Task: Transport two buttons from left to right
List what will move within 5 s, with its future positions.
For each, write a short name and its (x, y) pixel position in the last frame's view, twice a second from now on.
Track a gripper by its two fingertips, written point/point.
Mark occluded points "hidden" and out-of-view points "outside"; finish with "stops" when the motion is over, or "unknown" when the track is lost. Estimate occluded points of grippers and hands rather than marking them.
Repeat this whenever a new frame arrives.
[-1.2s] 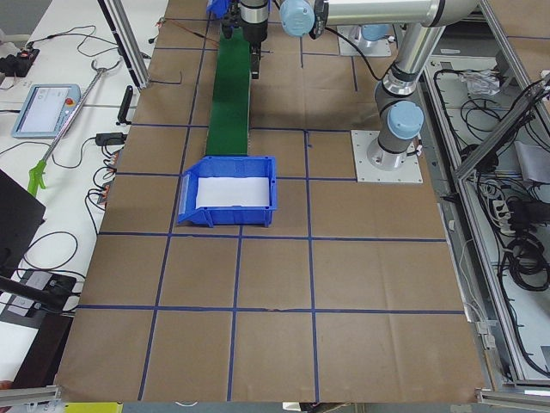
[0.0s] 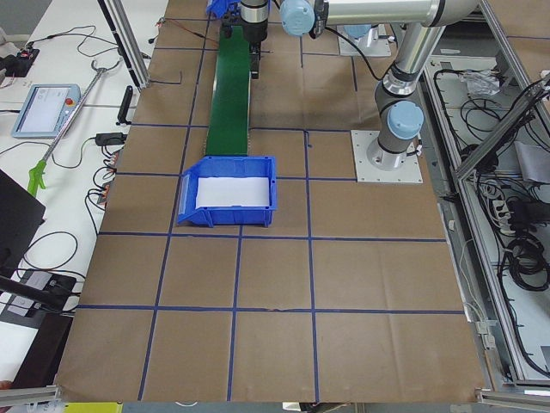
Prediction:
robot's right gripper: outside outside outside (233, 1)/outside outside outside outside outside outside outside outside

